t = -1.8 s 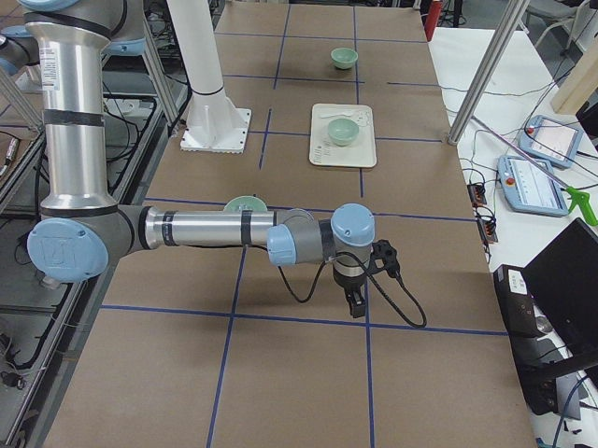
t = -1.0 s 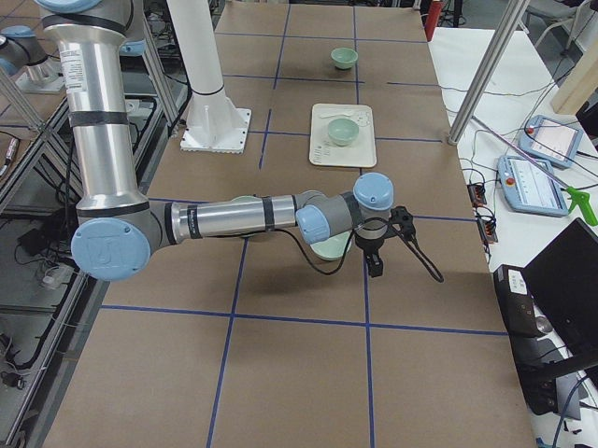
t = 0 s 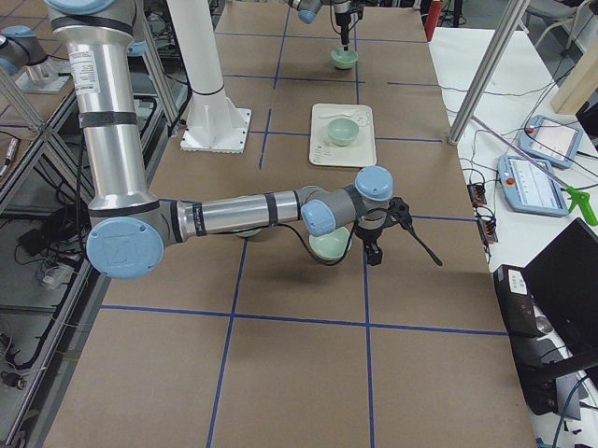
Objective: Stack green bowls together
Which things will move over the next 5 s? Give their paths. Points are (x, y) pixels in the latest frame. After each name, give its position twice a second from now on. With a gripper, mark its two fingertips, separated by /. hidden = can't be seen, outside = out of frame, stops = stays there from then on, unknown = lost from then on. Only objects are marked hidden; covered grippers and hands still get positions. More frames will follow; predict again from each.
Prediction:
green bowl: (344, 58) (345, 59) (348, 73) (352, 90) (356, 106) (352, 116) (345, 125) (341, 129) stops
robot's left gripper: (347, 42)/(345, 49) (345, 48)/(345, 52) (348, 47)/(348, 47) (361, 54)/(361, 55) (357, 88)/(357, 89) (347, 109)/(347, 109) (339, 115)/(340, 115) (338, 115)/(338, 116) (345, 92)/(346, 100) (366, 35)/(362, 45) outside
robot's right gripper: (360, 236)/(370, 262) (360, 235)/(371, 261) (360, 234)/(371, 260) (361, 231)/(371, 257) (361, 231)/(371, 257) (361, 231)/(371, 257) (361, 231)/(371, 257) (361, 231)/(371, 257) (360, 229)/(370, 255) (353, 233)/(363, 259) (347, 236)/(355, 262)

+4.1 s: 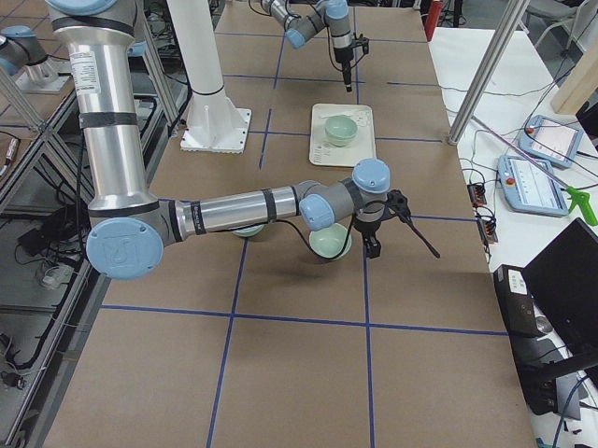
green bowl: (330, 243) (330, 243) (330, 243) (330, 243) (331, 234) (333, 225) (341, 198) (354, 146) (345, 119) (343, 124) (342, 125)
robot's left gripper: (349, 82)/(349, 91) (369, 22)/(363, 33) outside outside outside outside outside outside stops
robot's right gripper: (359, 229)/(370, 255) (352, 235)/(361, 261) (346, 236)/(353, 262) (336, 243)/(343, 268) (328, 247)/(334, 265) (331, 253)/(331, 254) (347, 213)/(347, 214) (358, 153)/(358, 154) (348, 128)/(348, 129) (342, 131)/(342, 131) (342, 136)/(342, 137)

